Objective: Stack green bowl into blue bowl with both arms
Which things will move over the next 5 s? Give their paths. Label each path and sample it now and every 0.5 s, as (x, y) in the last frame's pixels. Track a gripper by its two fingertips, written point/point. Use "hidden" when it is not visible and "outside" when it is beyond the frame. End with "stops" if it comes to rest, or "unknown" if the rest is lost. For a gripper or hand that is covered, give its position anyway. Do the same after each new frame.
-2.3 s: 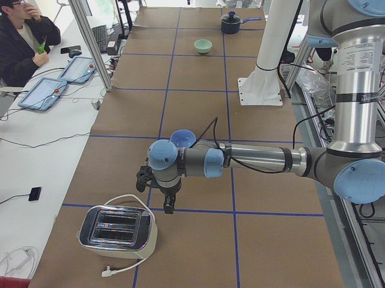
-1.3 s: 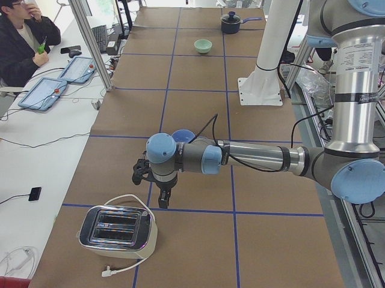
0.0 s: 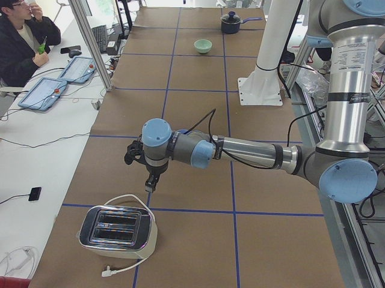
blue bowl: (183, 140) (183, 140) (183, 140) (183, 141) (182, 137) (180, 122) (178, 106) (182, 96) (188, 88) stops
robot's left gripper: (153, 188)/(162, 169) (158, 173)/(166, 156) (170, 162)/(175, 147) (176, 156)/(181, 144) (180, 151)/(181, 149) (177, 136)/(177, 136) (178, 107)/(178, 106) (186, 92)/(186, 92) (189, 92)/(189, 92) (189, 93)/(189, 91) (186, 93)/(187, 83)
robot's right gripper: (185, 7)/(184, 1) (184, 11)/(183, 6) (181, 19)/(181, 14) (181, 23)/(181, 18) stops

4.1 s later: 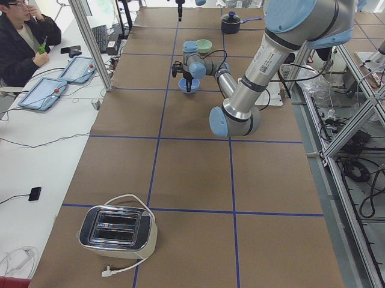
green bowl: (203, 46) (203, 46) (203, 46) (203, 46) (203, 46) (203, 46) (202, 46) (201, 46) (196, 45) (191, 45) (189, 53)
robot's left gripper: (189, 92)/(189, 92) (189, 94)/(189, 89) (184, 94)/(186, 84) (166, 116)/(170, 104) (156, 159)/(164, 144) (162, 188)/(171, 171) (164, 192)/(174, 174) (164, 192)/(174, 174) (165, 193)/(174, 175) (169, 202)/(175, 182) (179, 210)/(184, 189)
robot's right gripper: (181, 23)/(181, 18) (181, 23)/(181, 18) (180, 23)/(180, 18) (181, 28)/(179, 23) (186, 31)/(183, 26) (194, 38)/(190, 34) (199, 43)/(195, 39) (199, 44)/(199, 43) (200, 44)/(199, 43) (192, 42)/(191, 42) (183, 48)/(183, 48)

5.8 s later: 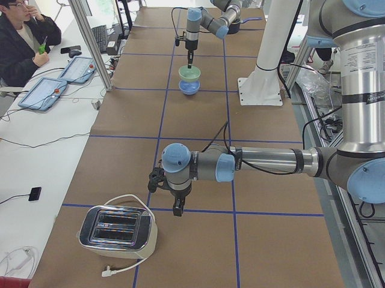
green bowl: (189, 74) (190, 77) (190, 81) (191, 83) stops
robot's right gripper: (189, 71)/(189, 71) (190, 76)/(190, 76) (191, 78)/(191, 78) (191, 79)/(191, 78) (191, 79)/(191, 79) (190, 79)/(190, 79) (188, 81)/(188, 77) (181, 74)/(182, 68) (172, 51)/(173, 46) (175, 27)/(174, 21) (187, 12)/(185, 6)

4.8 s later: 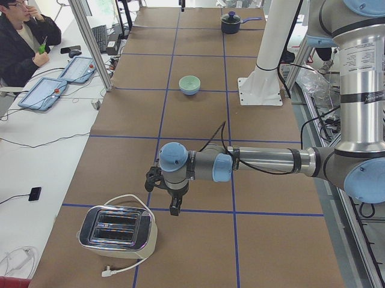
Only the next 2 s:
robot's right gripper: (183, 15)/(180, 9) (193, 10)/(192, 4) stops

